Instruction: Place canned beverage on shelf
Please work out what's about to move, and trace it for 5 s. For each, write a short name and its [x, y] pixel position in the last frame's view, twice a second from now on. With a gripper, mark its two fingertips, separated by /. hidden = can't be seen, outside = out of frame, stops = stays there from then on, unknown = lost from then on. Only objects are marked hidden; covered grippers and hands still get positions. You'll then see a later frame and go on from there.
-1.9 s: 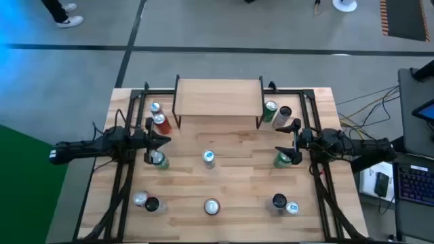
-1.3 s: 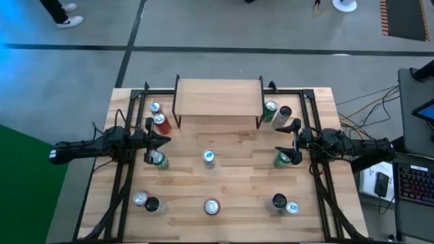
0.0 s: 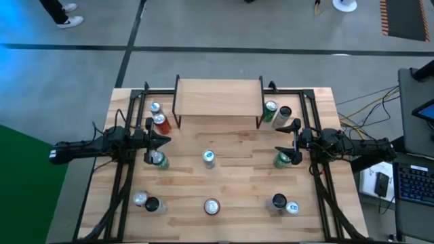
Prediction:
robot's left gripper: [171, 139]/[171, 139] [171, 139]/[171, 139] [171, 139]/[171, 139] [171, 139]/[171, 139] [169, 137]/[169, 137] [169, 137]/[169, 137] [169, 135]/[169, 135] [169, 128]/[169, 128] [169, 121]/[170, 123] [170, 114]/[173, 119] [171, 108]/[176, 115]
robot's right gripper: [274, 148]/[275, 132] [274, 148]/[275, 131] [274, 147]/[274, 132] [274, 146]/[274, 131] [274, 145]/[275, 129] [274, 134]/[279, 121] [274, 134]/[279, 121] [274, 134]/[279, 121] [274, 134]/[279, 121] [276, 127]/[283, 116] [279, 123]/[286, 111]

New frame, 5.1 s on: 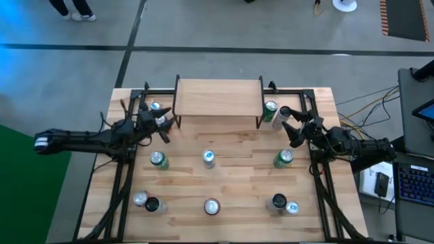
robot's left gripper: [172, 108]/[178, 115] [173, 105]/[179, 113] [174, 105]/[180, 113] [179, 109]/[183, 118] [181, 110]/[185, 119] [183, 112]/[187, 121] [186, 112]/[190, 120] [185, 112]/[188, 119] [175, 112]/[177, 116] [173, 114]/[174, 118] [171, 114]/[172, 117]
robot's right gripper: [279, 123]/[286, 111] [278, 126]/[285, 113] [278, 122]/[286, 112] [271, 121]/[281, 111] [276, 118]/[290, 109] [274, 117]/[287, 106] [275, 119]/[288, 108] [267, 132]/[277, 120] [267, 140]/[274, 127] [268, 145]/[274, 131] [270, 145]/[275, 130]

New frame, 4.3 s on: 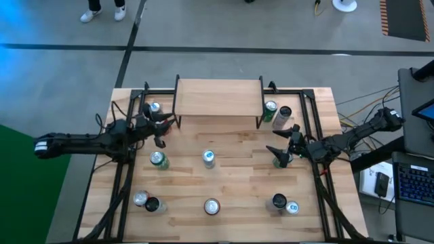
robot's left gripper: [174, 114]/[175, 119] [173, 113]/[174, 117] [170, 115]/[171, 118] [171, 114]/[173, 120] [167, 114]/[169, 120] [168, 113]/[170, 119] [171, 112]/[174, 118] [172, 110]/[176, 117] [174, 108]/[178, 116] [179, 108]/[184, 116] [182, 109]/[187, 117]
robot's right gripper: [267, 146]/[273, 132] [269, 146]/[273, 131] [273, 143]/[278, 128] [277, 139]/[282, 125] [276, 139]/[282, 126] [278, 136]/[285, 123] [276, 138]/[284, 126] [281, 126]/[292, 115] [283, 120]/[295, 111] [279, 117]/[291, 108] [279, 115]/[288, 108]

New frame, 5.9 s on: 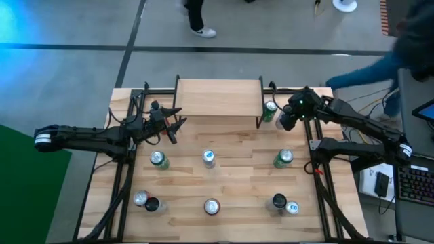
tall silver can with black top: [285, 116] [282, 100] [277, 86] [260, 79] [252, 85] [250, 85] [249, 86] stops
robot's right gripper: [284, 114]/[291, 107] [285, 103]/[293, 96] [277, 82]/[286, 74] [260, 78]/[267, 69] [251, 84]/[256, 75] [251, 84]/[256, 75] [248, 87]/[253, 78] [247, 88]/[252, 78] [248, 89]/[253, 79] [248, 89]/[253, 79] [252, 85]/[258, 76]

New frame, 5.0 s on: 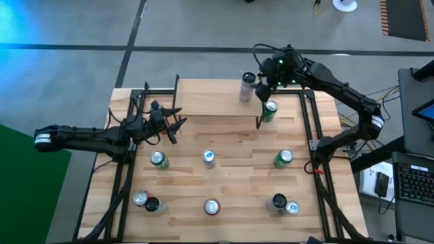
robot's right gripper: [252, 85]/[258, 76] [259, 89]/[265, 79] [267, 93]/[272, 83] [271, 97]/[277, 87] [275, 103]/[281, 94] [275, 105]/[280, 96] [274, 106]/[279, 97] [274, 111]/[279, 103] [277, 119]/[282, 111] [278, 124]/[282, 116] [279, 124]/[283, 117]

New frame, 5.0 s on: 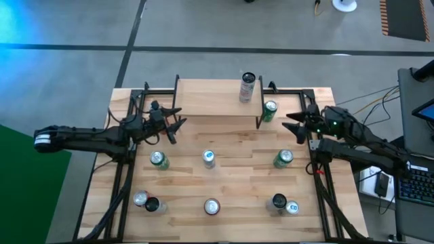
robot's left gripper: [182, 109]/[187, 118] [184, 110]/[188, 119] [183, 111]/[188, 119] [184, 112]/[188, 121] [184, 111]/[188, 120] [185, 110]/[189, 119] [184, 110]/[188, 119] [186, 111]/[190, 120] [186, 110]/[190, 119] [185, 106]/[189, 115] [198, 106]/[203, 115]
robot's right gripper: [279, 124]/[283, 117] [280, 122]/[285, 114] [276, 131]/[279, 123] [276, 136]/[279, 127] [275, 138]/[279, 129] [276, 140]/[279, 130] [276, 144]/[280, 134] [273, 152]/[277, 141] [279, 155]/[285, 142] [286, 150]/[297, 139] [262, 156]/[268, 142]

